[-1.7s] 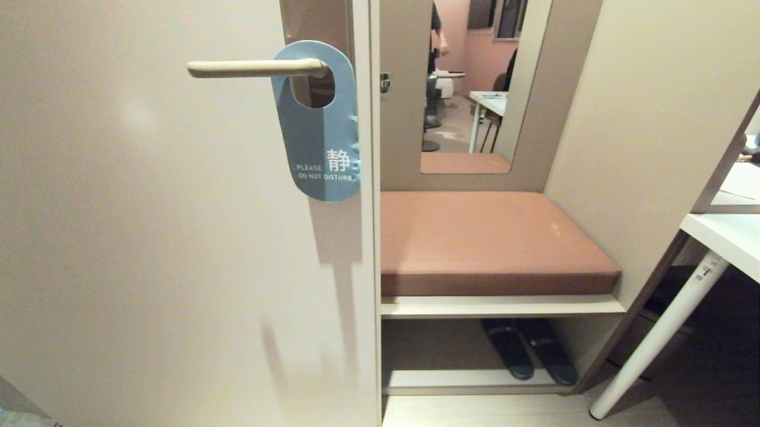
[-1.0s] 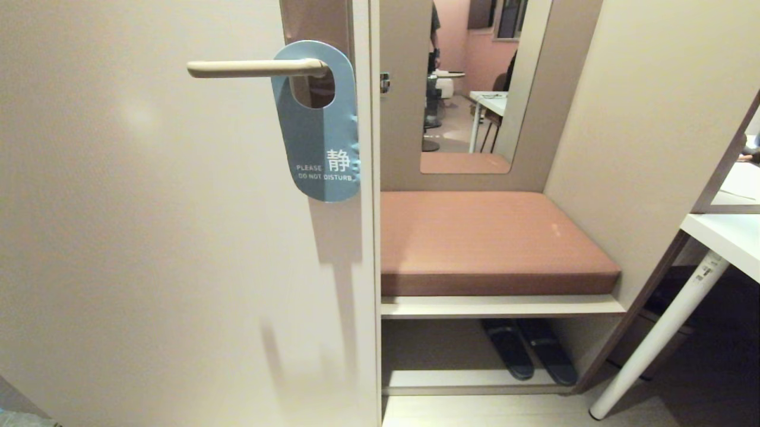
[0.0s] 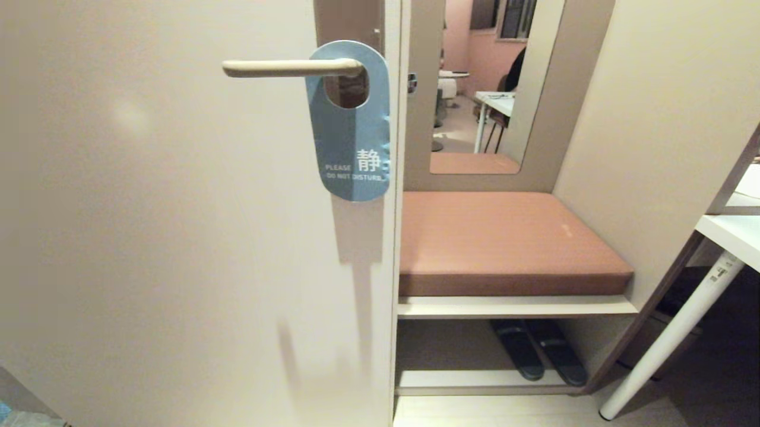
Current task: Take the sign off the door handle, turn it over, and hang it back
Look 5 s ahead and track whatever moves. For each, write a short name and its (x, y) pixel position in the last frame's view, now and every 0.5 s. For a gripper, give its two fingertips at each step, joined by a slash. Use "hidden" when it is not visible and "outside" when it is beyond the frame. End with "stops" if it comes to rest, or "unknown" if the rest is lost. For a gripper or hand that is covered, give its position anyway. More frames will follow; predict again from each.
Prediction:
blue do-not-disturb sign: (349, 122) (393, 122) (436, 122) (443, 122) stops
robot's right gripper: outside outside outside outside outside outside outside outside outside outside (644, 117)/(645, 117)

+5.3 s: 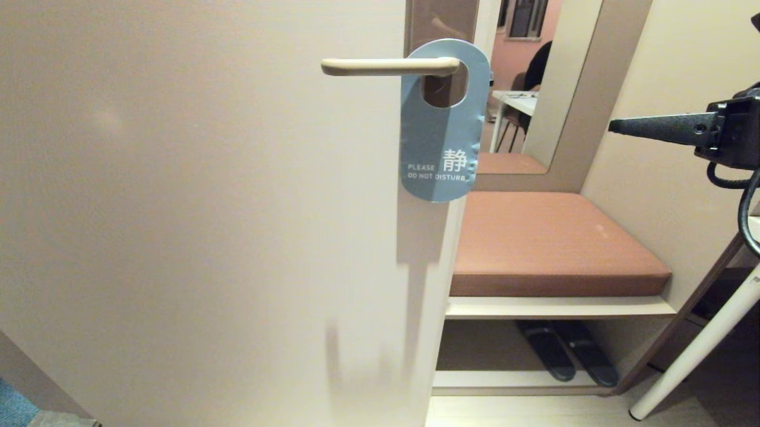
robot's right gripper: (610, 121)/(610, 121) (583, 117)/(582, 117) (528, 114)/(528, 114) (508, 123)/(507, 123) (507, 134)/(488, 128) (501, 132)/(474, 118) (494, 134)/(463, 118) (487, 133)/(453, 116) (479, 135)/(445, 117) (466, 134)/(439, 117) (462, 131)/(438, 116)

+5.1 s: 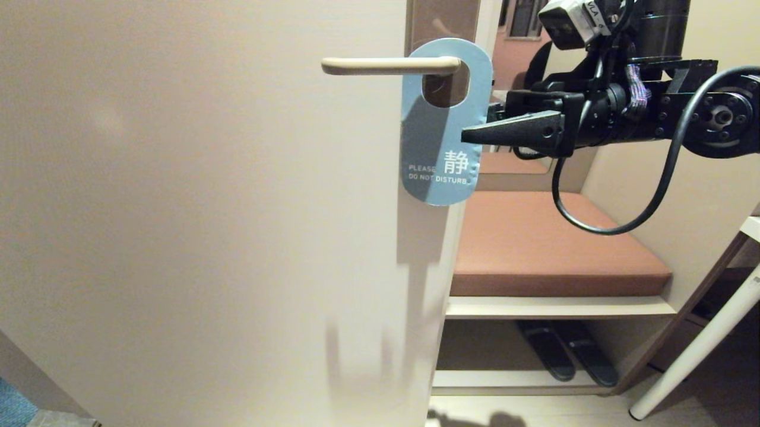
blue do-not-disturb sign: (444, 122) (444, 121) (445, 121) (445, 122) (445, 124) (444, 125) (443, 123) (445, 123) (443, 122) (434, 111) (426, 103)
robot's right gripper: (461, 129)/(438, 114) (458, 123)/(436, 111) (450, 125)/(429, 113) (440, 130)/(419, 117) (439, 131)/(419, 118) (431, 126)/(425, 121) (429, 123)/(429, 123) (430, 122)/(430, 122) (429, 124)/(429, 123) (416, 106)/(416, 105) (410, 111)/(410, 110)

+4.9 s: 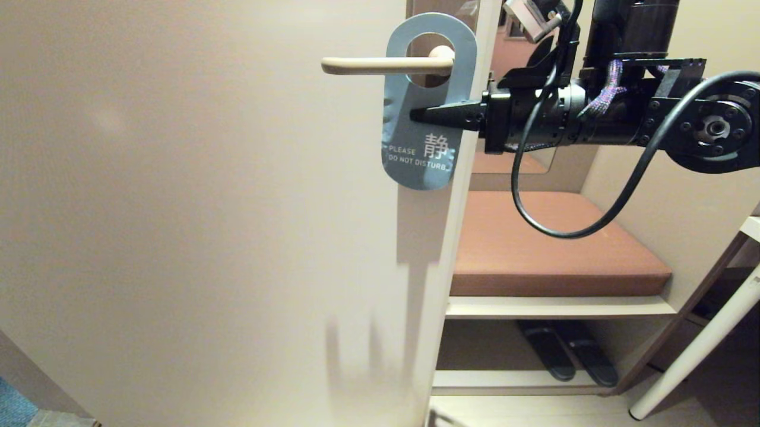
blue do-not-disturb sign: (426, 102) (424, 106) (426, 111) (410, 117) (387, 106) (374, 102) (361, 102) (356, 103) (347, 104) (344, 106) (375, 114)
robot's right gripper: (410, 109)/(411, 109) (407, 116)/(408, 115) (407, 113)/(408, 113) (390, 107)/(391, 107) (369, 85)/(370, 85) (353, 90)/(355, 90) (344, 89)/(346, 88) (344, 96)/(346, 95) (331, 91)/(333, 91) (324, 90)/(326, 89) (357, 97)/(358, 97)

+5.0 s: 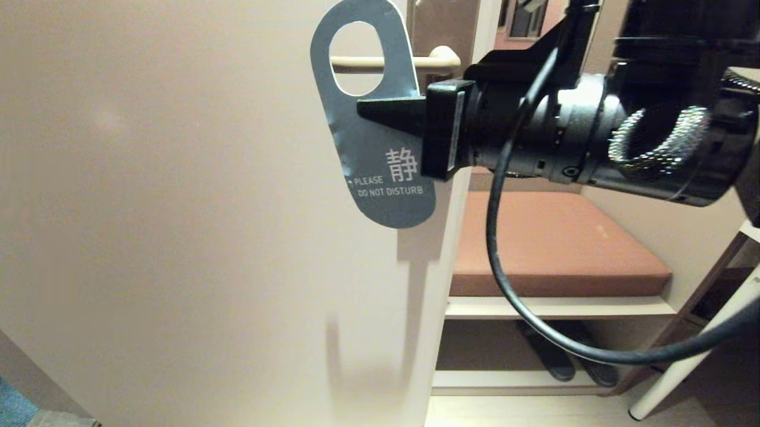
blue do-not-disturb sign: (375, 114) (507, 93) (664, 107) (729, 240) (759, 363) (759, 419) stops
robot's right gripper: (357, 97)/(358, 97) (491, 73)/(492, 73) (643, 84)/(644, 84) (754, 203)/(755, 203) outside outside outside outside stops

